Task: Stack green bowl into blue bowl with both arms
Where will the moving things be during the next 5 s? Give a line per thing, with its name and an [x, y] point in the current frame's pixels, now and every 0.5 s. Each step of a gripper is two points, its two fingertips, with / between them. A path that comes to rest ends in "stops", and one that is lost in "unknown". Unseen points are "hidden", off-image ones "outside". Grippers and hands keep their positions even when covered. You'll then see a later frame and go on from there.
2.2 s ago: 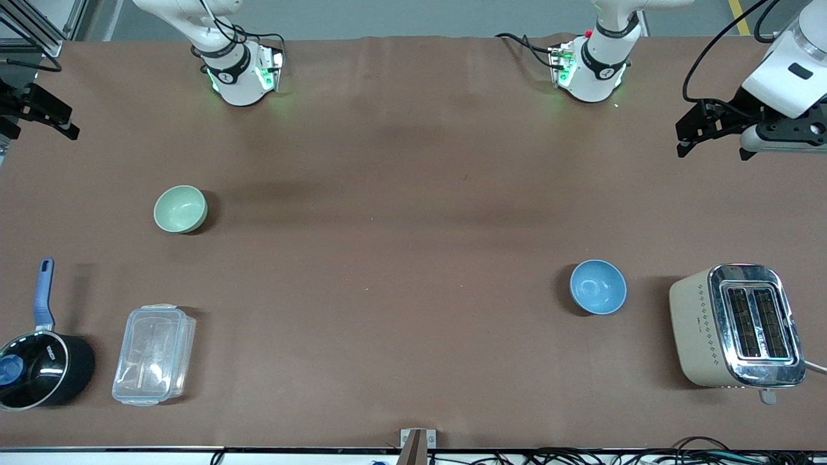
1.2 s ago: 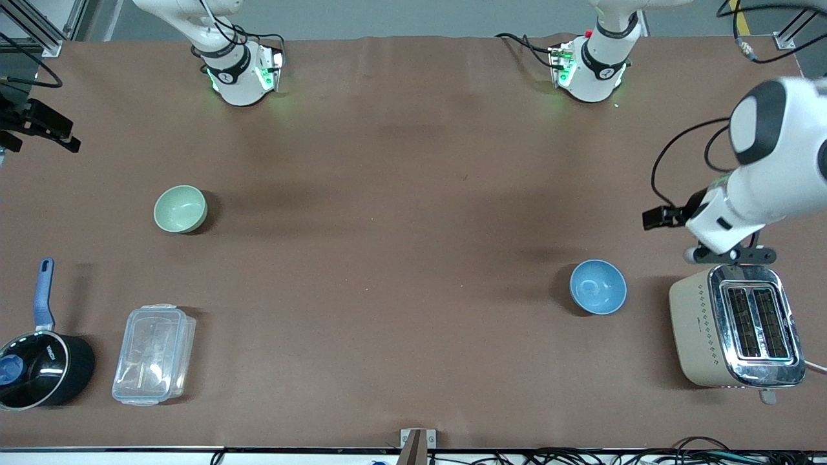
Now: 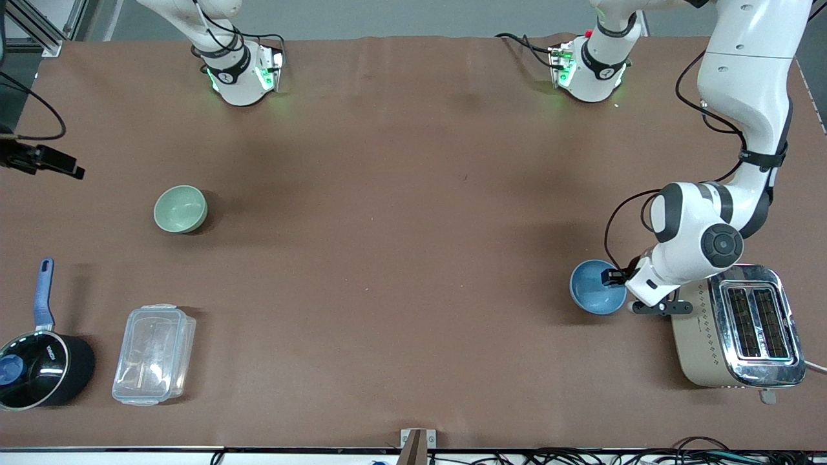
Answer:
blue bowl: [598, 287] [588, 286] [542, 274] [452, 246] [400, 232] [384, 229] stops
green bowl: [181, 209] [181, 209] [181, 209] [181, 209] [181, 209] [184, 210] [190, 212] [207, 214] [232, 215] [300, 210] [352, 212]
robot's left gripper: [607, 283]/[631, 282] [614, 286]/[616, 286] [572, 273]/[574, 273] [472, 241]/[474, 240] [420, 228]/[422, 228] [408, 224]/[409, 224] [401, 240]/[421, 237] [483, 265]/[525, 260] [609, 233]/[664, 235] [667, 166]/[724, 170] [674, 143]/[731, 147]
robot's right gripper: [37, 170]/[81, 174] [81, 189]/[119, 193] [108, 207]/[141, 210] [134, 210]/[162, 213] [151, 209]/[166, 211] [165, 209]/[169, 210] [169, 210]/[171, 210] [173, 207]/[175, 208] [209, 207]/[211, 208] [284, 204]/[286, 204] [327, 211]/[329, 212]

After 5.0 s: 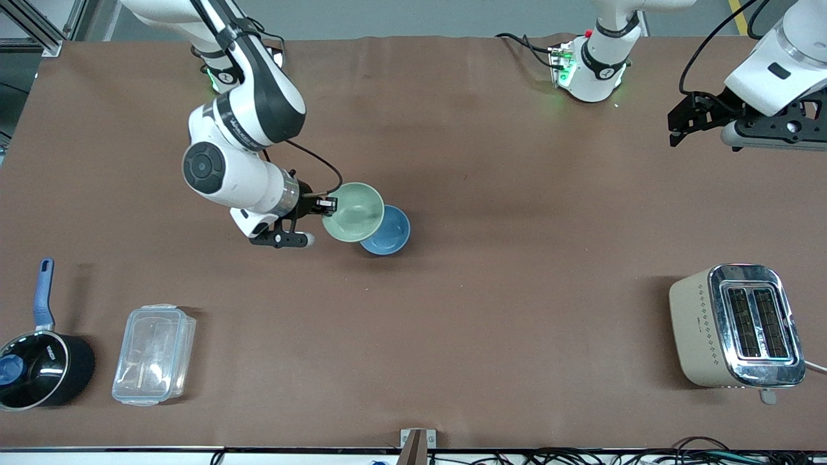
green bowl: [353, 212] [366, 211] [379, 209] [379, 214] [380, 219] [382, 224] stops
robot's left gripper: [674, 143]/[731, 147] [675, 144]/[732, 148] [674, 149]/[730, 154] [676, 149]/[733, 154] [682, 149]/[739, 153] [683, 150]/[740, 154] [685, 152]/[742, 155] [700, 154]/[758, 158] [713, 161]/[772, 164] [707, 174]/[766, 178] [702, 161]/[759, 166]
robot's right gripper: [327, 212]/[329, 212] [344, 216]/[346, 216] [354, 210]/[356, 210] [354, 219]/[356, 219] [355, 219]/[357, 219] [356, 224]/[359, 224] [349, 227]/[363, 227] [288, 228]/[322, 231] [216, 226]/[254, 230] [111, 207]/[157, 214] [32, 183]/[81, 187]

